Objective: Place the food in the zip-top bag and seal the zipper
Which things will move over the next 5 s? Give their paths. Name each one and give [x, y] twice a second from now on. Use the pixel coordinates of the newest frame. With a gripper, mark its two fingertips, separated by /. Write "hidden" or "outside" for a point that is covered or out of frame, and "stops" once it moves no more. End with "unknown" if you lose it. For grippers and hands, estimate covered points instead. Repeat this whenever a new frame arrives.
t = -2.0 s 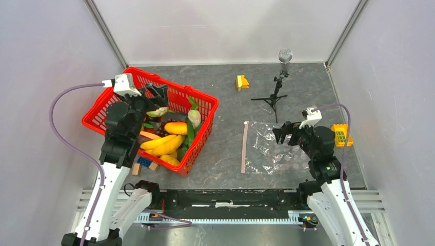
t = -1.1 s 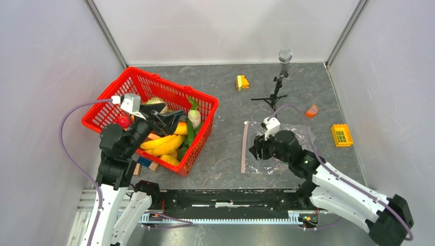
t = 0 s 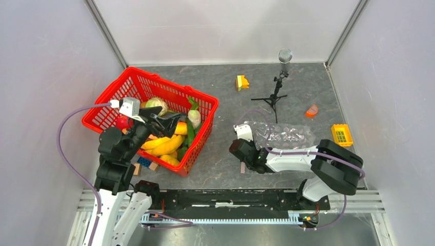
clear zip-top bag: [278, 148] [281, 145] [282, 143] [279, 138] [281, 137] [282, 139] [282, 139] [281, 139] [278, 138] [274, 136] [272, 137]
robot's left gripper: [163, 106]/[180, 112] [163, 108]/[181, 114] [177, 108]/[190, 117] [225, 131]/[236, 144] [242, 131]/[254, 138] [248, 133]/[258, 138] [248, 136]/[256, 140] [256, 140]/[258, 141] [253, 139]/[253, 139] stops
robot's right gripper: [241, 150]/[248, 148] [247, 150]/[247, 150] [251, 145]/[251, 145] [255, 139]/[255, 139] [260, 138]/[260, 138] [260, 141]/[260, 141] [261, 142]/[261, 142] [261, 142]/[261, 142] [260, 139]/[261, 139] [255, 136]/[263, 133] [253, 130]/[262, 128]

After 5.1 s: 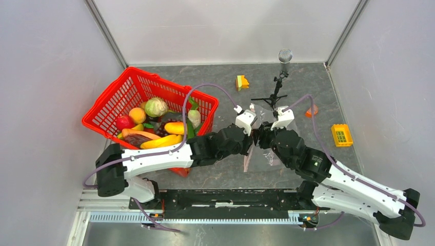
clear zip-top bag: [272, 137] [270, 135] [269, 134] [265, 130] [267, 133] stops
pale green cabbage: [156, 107] [156, 107] [156, 107] [156, 107] [156, 107] [156, 107] [156, 107] [157, 107] [157, 107] [155, 105] [160, 96]
robot's left gripper: [254, 140]/[254, 140] [250, 136]/[250, 136] [248, 135]/[248, 135] [234, 129]/[234, 129] [238, 133]/[247, 137] [228, 124]/[244, 132] [175, 101]/[196, 102] [148, 104]/[166, 98] [147, 108]/[164, 103] [154, 106]/[157, 105] [152, 96]/[153, 96]
robot's right gripper: [253, 129]/[261, 128] [256, 129]/[261, 128] [262, 129]/[262, 129] [279, 128]/[279, 128] [271, 128]/[271, 128] [258, 125]/[258, 125] [254, 125]/[254, 125] [253, 127]/[253, 127] stops

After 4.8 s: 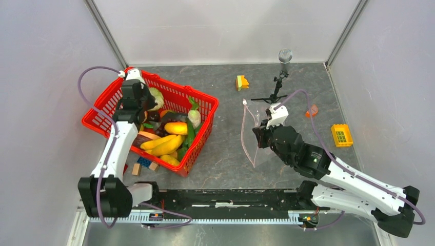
pale green cabbage: [152, 99] [173, 92] [218, 126] [237, 137] [239, 130] [242, 132] [243, 136] [249, 139] [262, 142] [267, 144] [267, 145]
robot's left gripper: [151, 99]/[152, 98] [169, 93]/[170, 93] [211, 121]/[212, 122] [236, 139]/[237, 139] [232, 128]/[233, 128] [238, 128]/[241, 130] [237, 131]/[246, 139] [235, 124]/[250, 140] [223, 119]/[240, 133] [180, 107]/[201, 112] [159, 125]/[178, 117]
robot's right gripper: [255, 128]/[255, 128] [256, 129]/[256, 129] [254, 128]/[254, 128] [253, 128]/[253, 128] [251, 129]/[251, 129] [251, 131]/[251, 131] [251, 129]/[251, 129] [257, 128]/[257, 128] [266, 124]/[266, 124] [266, 123]/[266, 123] [263, 126]/[263, 126]

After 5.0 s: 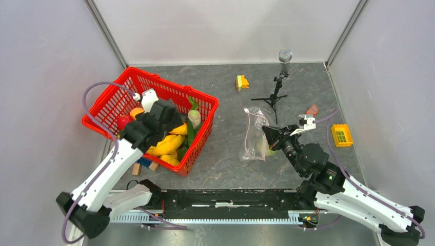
yellow banana bunch: [163, 145] [163, 145] [163, 145] [163, 145] [165, 145] [166, 144] [169, 139] [173, 133] [173, 131] [170, 135] [169, 134]
robot's left gripper: [157, 127]/[176, 118] [152, 138]/[169, 124] [156, 140]/[171, 126] [157, 140]/[171, 125] [159, 148]/[173, 131] [162, 153]/[173, 135] [167, 152]/[178, 136] [164, 139]/[169, 131] [164, 131]/[166, 130] [150, 131]/[165, 117] [151, 130]/[166, 116]

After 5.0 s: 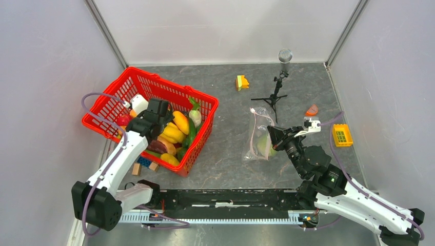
clear zip-top bag: [260, 135] [260, 136] [259, 137] [257, 136] [256, 135] [254, 136] [253, 136] [251, 135] stops
yellow banana bunch: [169, 134] [170, 135] [164, 126] [174, 123] [188, 118] [211, 123] [218, 122] [221, 123] [219, 123] [214, 120] [219, 124]
robot's left gripper: [151, 130]/[166, 117] [159, 134]/[171, 123] [150, 121]/[161, 110] [155, 110]/[167, 101] [178, 97]/[187, 98] [206, 102]/[211, 112] [210, 105]/[221, 105] [212, 108]/[224, 105] [211, 109]/[223, 106] [215, 107]/[225, 104] [211, 113]/[223, 108]
robot's right gripper: [269, 126]/[269, 126] [268, 126]/[268, 126] [267, 126]/[267, 126] [265, 126]/[265, 126] [260, 123]/[260, 123] [253, 119]/[253, 119] [252, 121]/[252, 121] [245, 119]/[245, 119] stops

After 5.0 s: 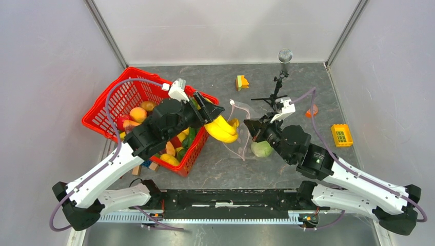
clear zip-top bag: [249, 134] [239, 137] [232, 137] [241, 134] [262, 127] [256, 137] stops
pale green cabbage: [262, 147] [249, 150] [238, 157] [242, 155] [263, 147] [270, 150] [267, 150] stops
yellow banana bunch: [218, 124] [227, 123] [230, 132] [240, 135] [263, 125] [256, 134] [250, 135] [246, 134] stops
robot's left gripper: [212, 113]/[223, 108] [220, 108]/[233, 107] [222, 106]/[239, 112] [208, 103]/[225, 111] [177, 102]/[199, 103] [163, 107]/[186, 105] [156, 107]/[179, 104] [161, 117]/[179, 109] [172, 123]/[183, 116] [173, 119]/[180, 115] [169, 115]/[176, 111]
robot's right gripper: [246, 119]/[246, 119] [240, 123]/[240, 123] [241, 121]/[241, 121] [244, 119]/[244, 119] [268, 105]/[268, 105] [241, 132]/[241, 132] [255, 122]/[255, 122] stops

